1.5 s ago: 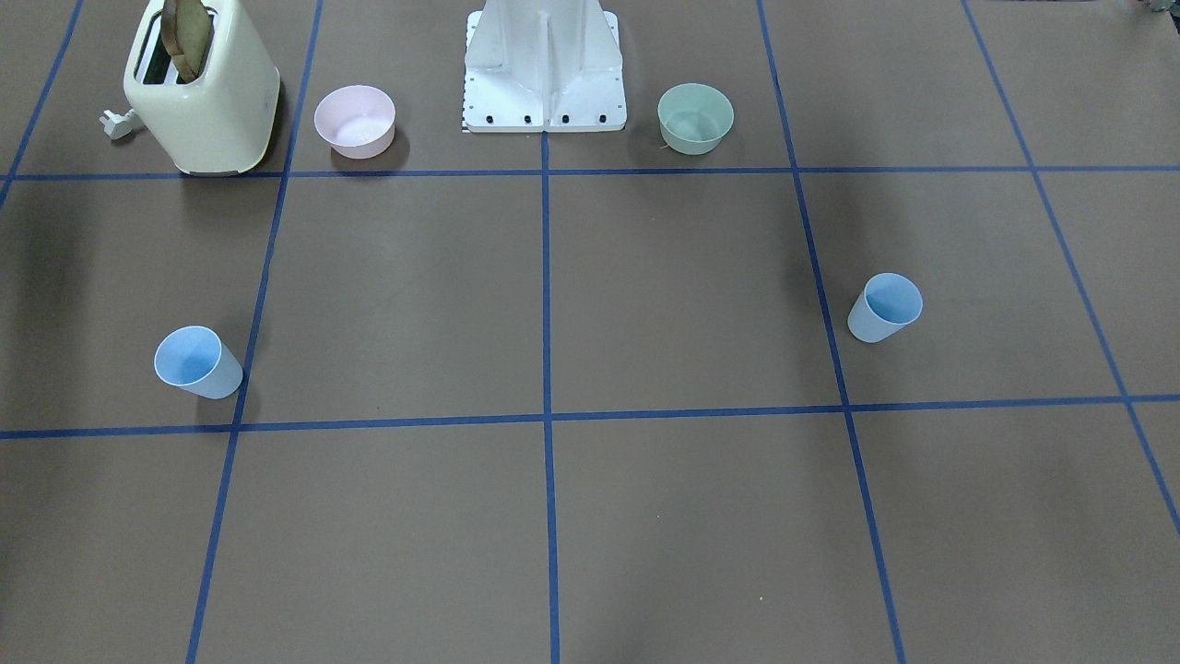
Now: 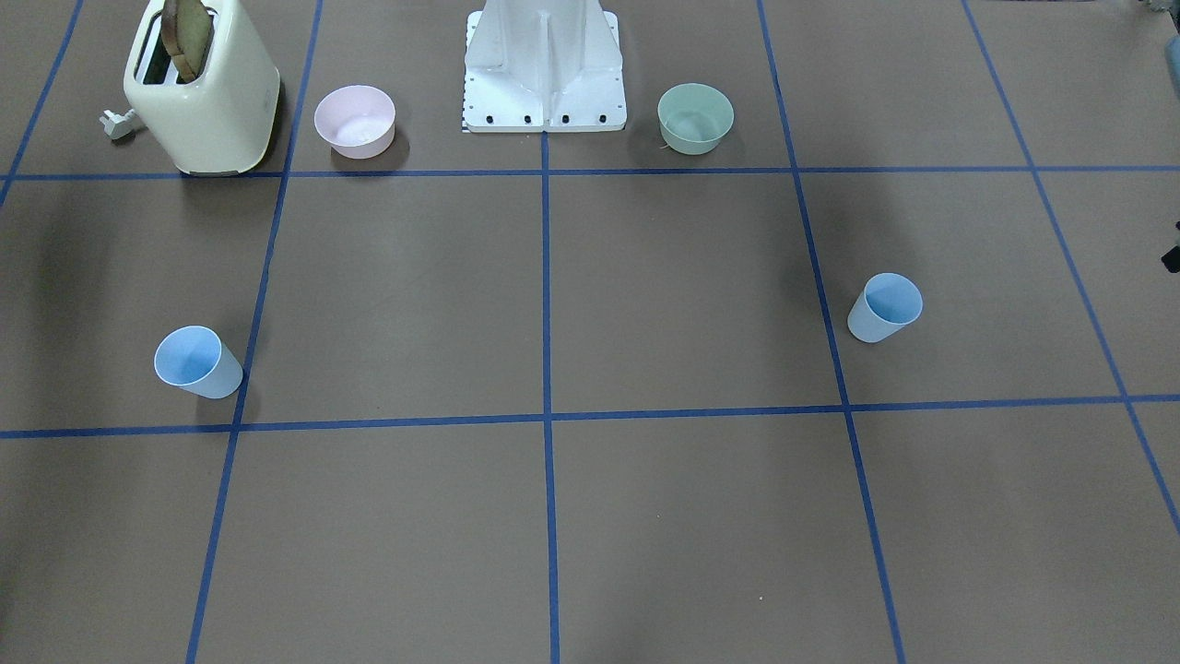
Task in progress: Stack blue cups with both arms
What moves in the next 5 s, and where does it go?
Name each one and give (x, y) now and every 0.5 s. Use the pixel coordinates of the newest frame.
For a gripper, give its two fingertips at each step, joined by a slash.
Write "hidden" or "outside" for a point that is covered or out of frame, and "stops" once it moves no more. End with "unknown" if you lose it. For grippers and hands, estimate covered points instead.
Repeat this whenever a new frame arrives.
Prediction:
light blue cup: (885, 308) (885, 308) (885, 308) (884, 308) (880, 308) (876, 308) (848, 300) (785, 281) (705, 258) (662, 250) (628, 246)
robot's left gripper: outside (1098, 292)/(1036, 288) (998, 302)/(938, 297) (950, 308)/(891, 302) (935, 315)/(878, 309) (920, 317)/(884, 313) (882, 316)/(880, 315) (821, 289)/(819, 289) (733, 263)/(731, 263) (678, 248)/(676, 248) (652, 251)/(650, 251)
robot's right gripper: outside outside (10, 393)/outside (25, 402)/outside (29, 400)/outside (32, 396)/outside (75, 387)/outside (153, 386)/(81, 392) (179, 383)/(108, 388) (200, 375)/(132, 381) (207, 371)/(139, 378)

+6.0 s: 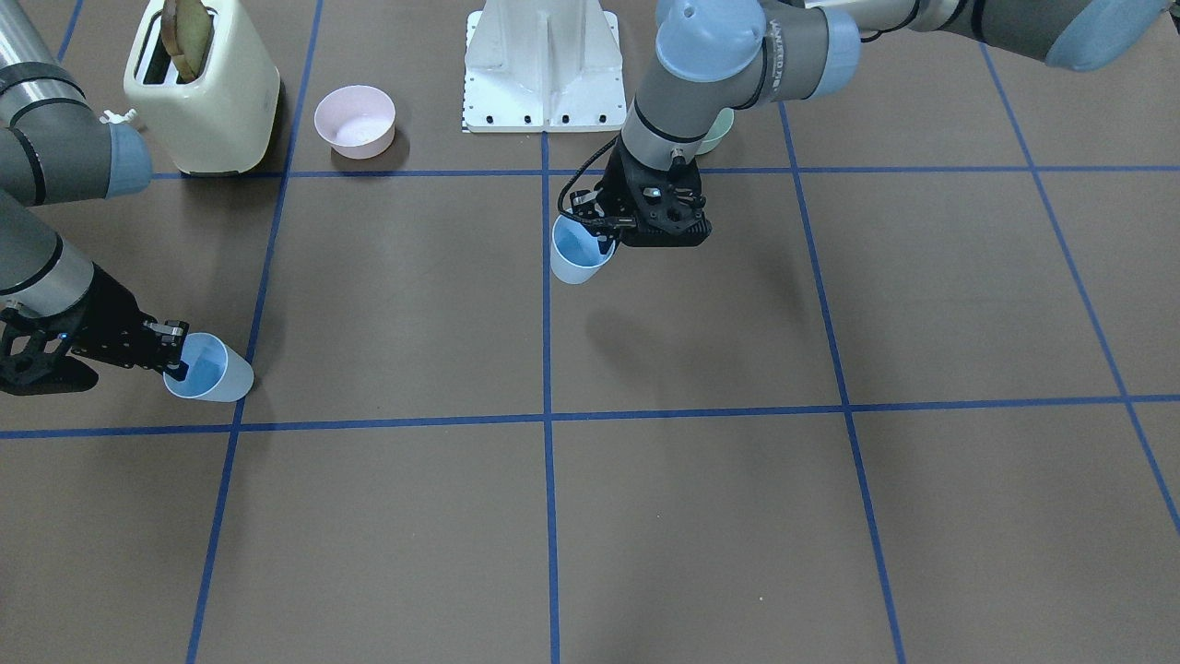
light blue cup: (581, 249) (559, 268) (551, 270) (544, 271) stops
light blue cup: (208, 367) (191, 392) (190, 397) (190, 400) (267, 369) (345, 338) (440, 293) (534, 245) (537, 242) stops
robot's left gripper: (604, 252)/(602, 252) (586, 266)/(584, 266) (580, 276)/(578, 276) (572, 271)/(571, 271) (598, 261)/(555, 258) (709, 270)/(642, 259) (834, 296)/(765, 280) (898, 304)/(827, 287) stops
robot's right gripper: (181, 383)/(178, 384) (161, 407)/(158, 407) (158, 417)/(156, 417) (159, 416)/(156, 416) (209, 388)/(206, 388) (351, 336)/(348, 336) (466, 275)/(463, 274) (515, 245)/(512, 245) stops

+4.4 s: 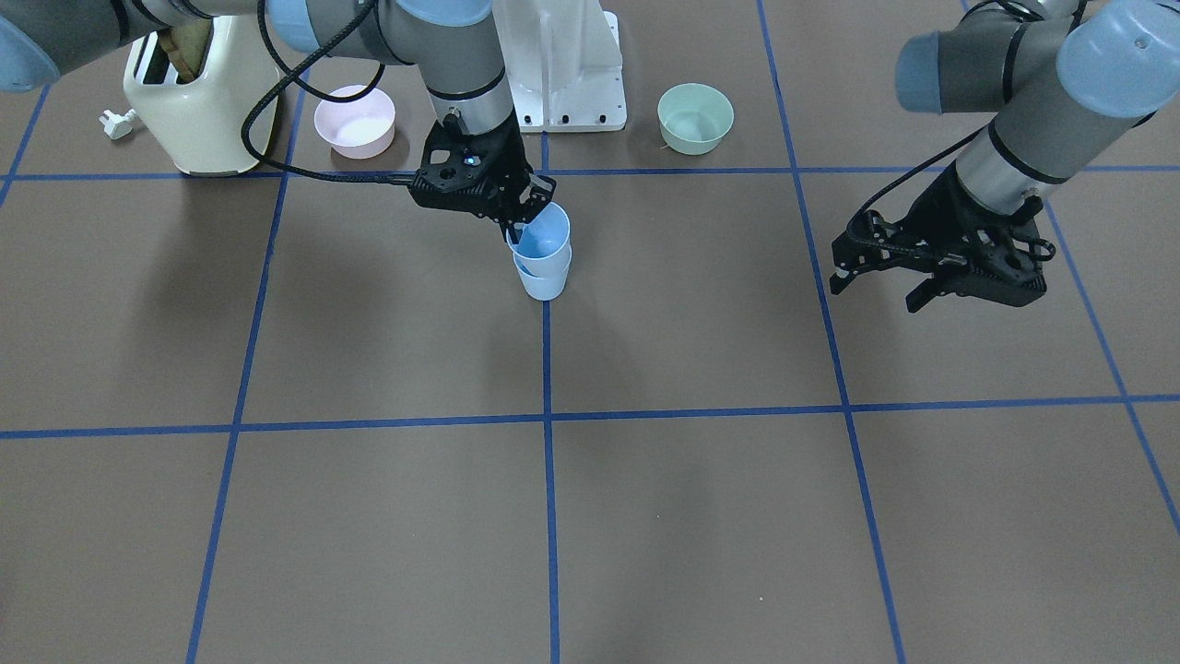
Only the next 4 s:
robot's left gripper: (905, 306)/(835, 289) (905, 307)/(834, 290) (904, 307)/(834, 290) (904, 307)/(834, 290) (955, 310)/(884, 291) (1085, 322)/(1012, 299) outside/(1151, 309) outside outside
robot's right gripper: (514, 244)/(512, 243) (516, 240)/(514, 240) (518, 240)/(514, 240) (532, 244)/(490, 240) (434, 302)/(356, 301) (154, 377)/(60, 382) outside outside outside

